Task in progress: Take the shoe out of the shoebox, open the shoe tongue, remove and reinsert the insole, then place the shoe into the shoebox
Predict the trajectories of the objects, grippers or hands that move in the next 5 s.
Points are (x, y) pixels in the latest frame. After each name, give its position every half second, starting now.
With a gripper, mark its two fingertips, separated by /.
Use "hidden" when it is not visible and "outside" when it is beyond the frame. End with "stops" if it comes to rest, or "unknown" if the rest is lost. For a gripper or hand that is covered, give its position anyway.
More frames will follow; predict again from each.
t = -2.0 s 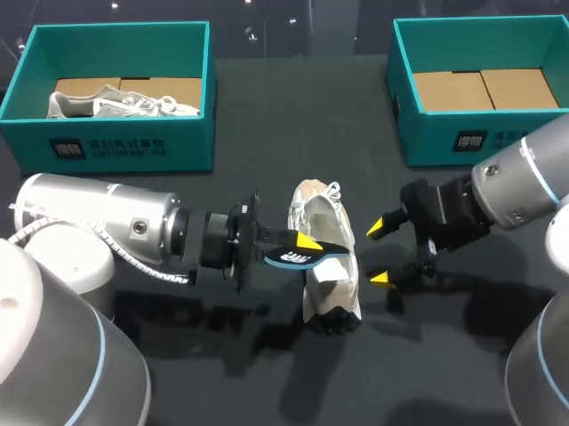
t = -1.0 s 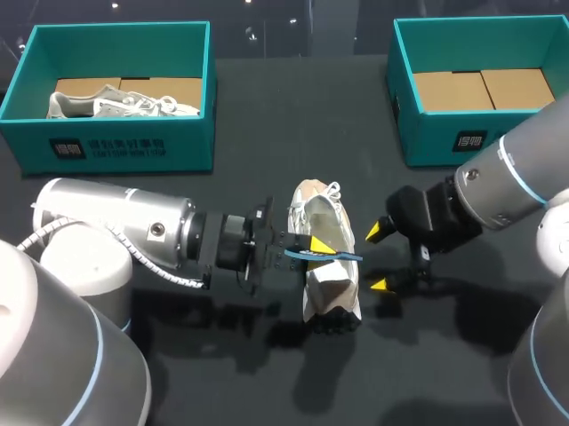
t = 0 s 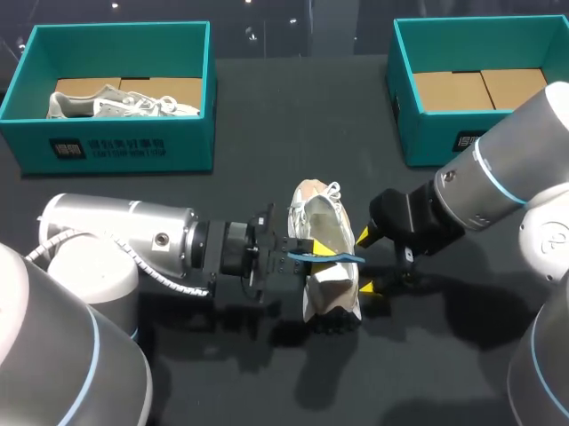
black and blue insole: (325, 257) (326, 258) (336, 260) (338, 256) (339, 253) (338, 251) (337, 249) stops
robot's left gripper: (337, 261)/(337, 265) (337, 264)/(337, 267) (344, 267)/(343, 270) (344, 266)/(344, 269) (343, 263)/(343, 266) (342, 261)/(342, 264) (339, 255)/(339, 258) (338, 256)/(338, 258) (337, 254)/(337, 257) (343, 250)/(342, 259) (349, 249)/(349, 266)

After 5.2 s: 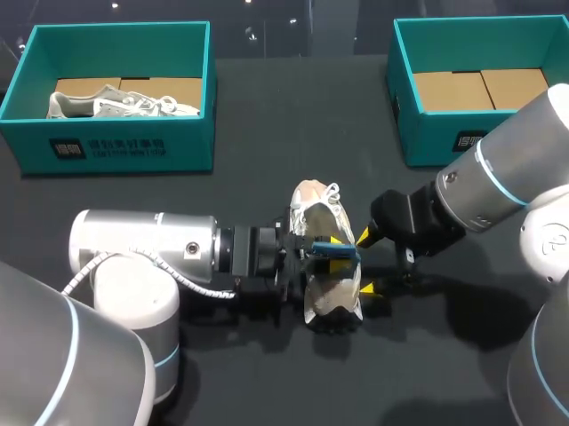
robot's left gripper: (351, 253)/(351, 262) (345, 256)/(345, 258) (350, 252)/(350, 255) (352, 244)/(352, 257) (345, 254)/(345, 257) (347, 251)/(347, 254) (344, 245)/(344, 265) (342, 262)/(342, 265) (343, 253)/(342, 258) (344, 254)/(343, 267) (341, 262)/(341, 265)

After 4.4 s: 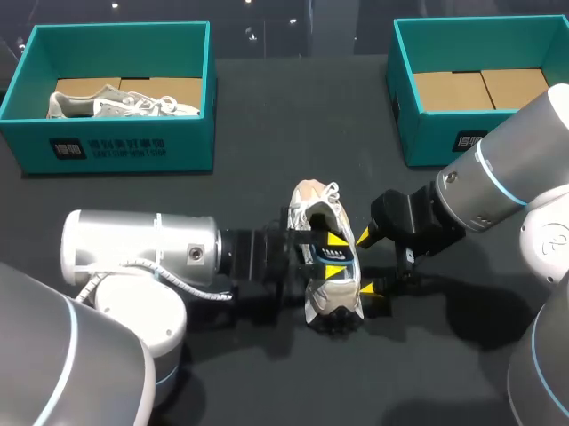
robot's left gripper: (345, 249)/(344, 266) (338, 263)/(337, 266) (349, 252)/(347, 268) (334, 255)/(330, 271) (310, 251)/(305, 268) (281, 239)/(273, 255) (252, 217)/(249, 220) (252, 218)/(252, 218) (294, 236)/(294, 236) (330, 251)/(330, 251) (330, 268)/(330, 268)
robot's right gripper: (364, 294)/(361, 252) (364, 294)/(361, 252) (364, 294)/(361, 252) (365, 289)/(362, 247) (413, 284)/(408, 242) (440, 277)/(432, 235) (440, 276)/(432, 235) (439, 276)/(431, 235) (470, 273)/(464, 233) stops

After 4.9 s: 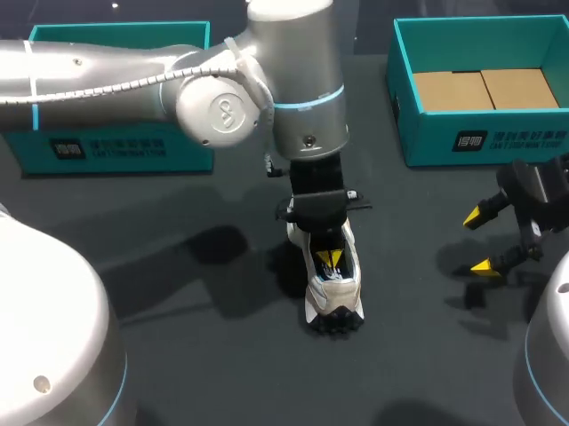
robot's left gripper: (331, 264)/(331, 264) (325, 281)/(325, 281) (332, 279)/(332, 279) (317, 290)/(316, 290) (334, 294)/(334, 294) (331, 296)/(331, 296) (336, 269)/(336, 269) (334, 256)/(325, 258) (349, 252)/(316, 258) (356, 240)/(307, 249) (350, 221)/(306, 230)

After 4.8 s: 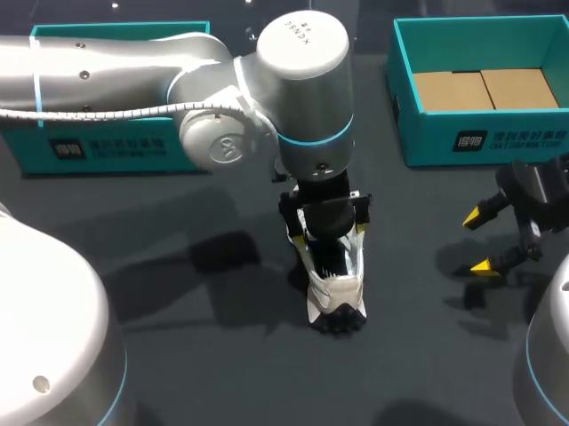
robot's left gripper: (353, 230)/(305, 239) (343, 205)/(307, 214) (328, 180)/(304, 187) (328, 203)/(309, 207) (333, 239)/(316, 242) (338, 238)/(321, 241) (341, 253)/(323, 256) (344, 230)/(302, 247) (345, 239)/(298, 268) (326, 230)/(298, 276) (326, 249)/(320, 301)

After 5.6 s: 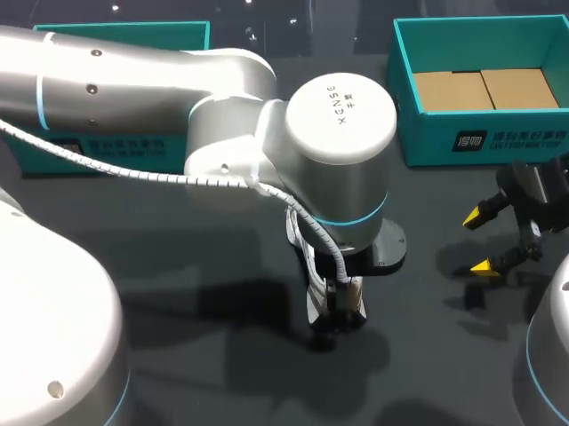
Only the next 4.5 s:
white and beige sneaker: (329, 256) (329, 256) (329, 256) (329, 256) (327, 239) (308, 198) (286, 160) (257, 130) (224, 100) (191, 70)
robot's left gripper: (337, 267)/(341, 317) (338, 280)/(345, 328) (338, 294)/(343, 328) (339, 309)/(342, 322) (340, 305)/(341, 313) (318, 262)/(318, 270) (286, 207)/(286, 215) (266, 183)/(265, 190) (202, 118)/(200, 125) (189, 107)/(188, 114)

